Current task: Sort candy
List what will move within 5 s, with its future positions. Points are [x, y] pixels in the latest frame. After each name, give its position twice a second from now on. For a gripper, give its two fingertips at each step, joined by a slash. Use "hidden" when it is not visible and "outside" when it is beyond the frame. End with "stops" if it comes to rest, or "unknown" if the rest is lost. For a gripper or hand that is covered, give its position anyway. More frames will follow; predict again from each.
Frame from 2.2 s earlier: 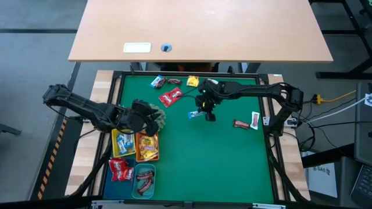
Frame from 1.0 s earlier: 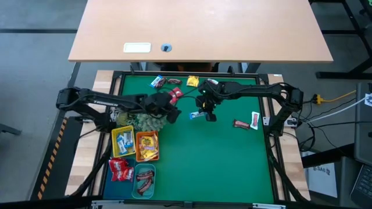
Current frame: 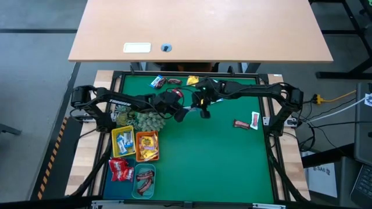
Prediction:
blue and white candy bar: [191, 109] [190, 108] [189, 106] [186, 108] [178, 114] [163, 121] [143, 130] [127, 138] [128, 138] [127, 138] [125, 138]
robot's left gripper: [186, 108]/[189, 111] [187, 108]/[188, 110] [187, 109]/[188, 110] [187, 109]/[187, 110] [179, 114]/[180, 114] [160, 125]/[160, 126] [128, 136]/[129, 137] [117, 133]/[118, 134] [118, 128]/[119, 129] [118, 124]/[119, 126] [117, 124]/[120, 127]
robot's right gripper: [191, 107]/[191, 107] [189, 106]/[189, 106] [189, 107]/[189, 104] [191, 103]/[191, 96] [194, 98]/[195, 91] [198, 101]/[198, 94] stops

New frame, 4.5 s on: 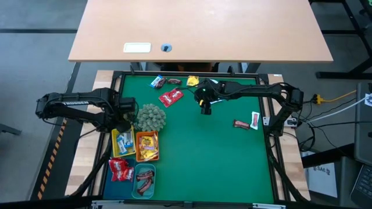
blue and white candy bar: [216, 100] [216, 100] [216, 100] [216, 100] [216, 100] [216, 100] [216, 100] [209, 102] [196, 107] [184, 117] [180, 118]
robot's left gripper: [118, 124]/[119, 126] [117, 124]/[120, 127] [133, 122]/[135, 125] [161, 109]/[162, 113] [164, 97]/[165, 102] [164, 97]/[165, 102] [163, 99]/[165, 104] [168, 101]/[169, 106] [174, 99]/[175, 104] [176, 105]/[175, 111] [176, 116]/[174, 121]
robot's right gripper: [197, 103]/[198, 96] [197, 103]/[198, 96] [202, 102]/[202, 95] [215, 102]/[216, 96] [214, 102]/[214, 97] [215, 103]/[215, 97] [217, 104]/[217, 98] [214, 104]/[214, 102] [195, 108]/[195, 105] [184, 120]/[183, 117] [180, 121]/[179, 118]

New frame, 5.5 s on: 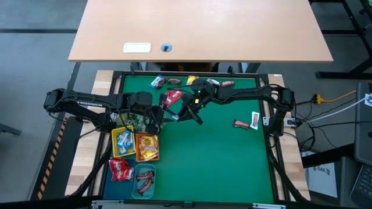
blue and white candy bar: [177, 118] [176, 118] [169, 121] [137, 134] [130, 136] stops
robot's left gripper: [176, 116]/[174, 121] [175, 118]/[175, 119] [172, 120]/[172, 122] [131, 140]/[131, 142] [123, 135]/[124, 138] [128, 133]/[129, 136] [149, 131]/[149, 135] [160, 119]/[160, 124] stops
robot's right gripper: [177, 121]/[176, 118] [177, 120]/[175, 117] [178, 122]/[175, 115] [180, 124]/[177, 117] [181, 125]/[179, 118] [177, 114]/[178, 106] [189, 112]/[191, 103] [220, 129]/[222, 120] [237, 131]/[240, 122] [245, 131]/[248, 122] [242, 129]/[246, 122]

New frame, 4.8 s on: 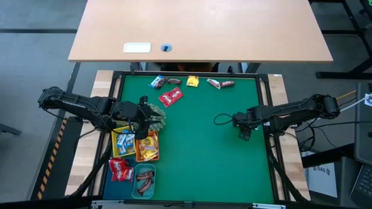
dark brown candy bar: hidden hidden hidden [205, 120] [202, 116] [200, 118] [198, 122] [196, 125] [195, 125] [195, 124] [167, 149]
robot's left gripper: [161, 117]/[161, 122] [161, 117]/[161, 122] [161, 116]/[161, 122] [167, 114]/[167, 119] [186, 110]/[186, 116] [195, 112]/[195, 118] [195, 123]/[194, 128] [195, 123]/[194, 128] [194, 125]/[194, 126] [191, 122]/[191, 123] [163, 144]/[163, 144]
robot's right gripper: [244, 130]/[248, 122] [242, 129]/[245, 124] [234, 129]/[235, 127] [204, 123]/[204, 121] [202, 120]/[202, 117] [200, 120]/[200, 117] [194, 129]/[193, 126] [194, 127]/[193, 123] [194, 127]/[193, 123] [196, 126]/[194, 116] [203, 122]/[203, 113]

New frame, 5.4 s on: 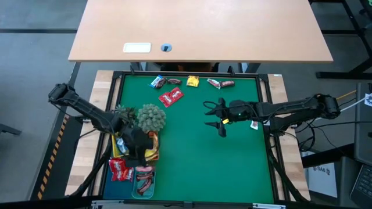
white and red candy bar: [255, 120] [255, 120] [255, 120] [255, 120] [255, 120] [256, 120] [257, 120] [243, 118] [215, 112] [191, 113] [186, 122]
robot's left gripper: [145, 166]/[145, 167] [145, 164]/[145, 167] [167, 124]/[169, 129] [170, 108]/[172, 112] [169, 105]/[172, 109] [171, 109]/[172, 113] [170, 109]/[172, 113] [172, 108]/[174, 113] [174, 107]/[175, 112] [176, 105]/[177, 110] [180, 114]/[180, 119]
robot's right gripper: [205, 123]/[205, 115] [205, 123]/[205, 115] [221, 120]/[225, 115] [243, 116]/[250, 114] [250, 116]/[258, 114] [253, 122]/[260, 119] [253, 124]/[257, 121] [248, 122]/[250, 120] [206, 114]/[208, 112] [190, 116]/[190, 114] [187, 127]/[186, 124]

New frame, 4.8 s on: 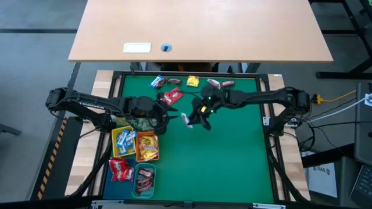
white and red candy bar: [187, 120] [184, 124] [184, 124] [181, 128] [163, 146] [146, 165] [141, 172] [144, 171] [146, 170] stops
robot's left gripper: [178, 112]/[179, 117] [183, 121]/[182, 126] [183, 121]/[183, 126] [183, 123]/[183, 124] [175, 131]/[174, 132] [149, 161]/[148, 161] [142, 168]/[142, 169] [141, 164]/[141, 165] [141, 164]/[142, 168] [152, 157]/[153, 161] [162, 140]/[162, 145]
robot's right gripper: [187, 124]/[186, 122] [184, 128]/[183, 124] [184, 127]/[183, 123] [184, 127]/[182, 121] [183, 124]/[181, 114] [183, 123]/[182, 113] [183, 123]/[182, 113] [183, 123]/[182, 113] [183, 120]/[183, 109] [194, 92]/[198, 83] [214, 82]/[220, 75]

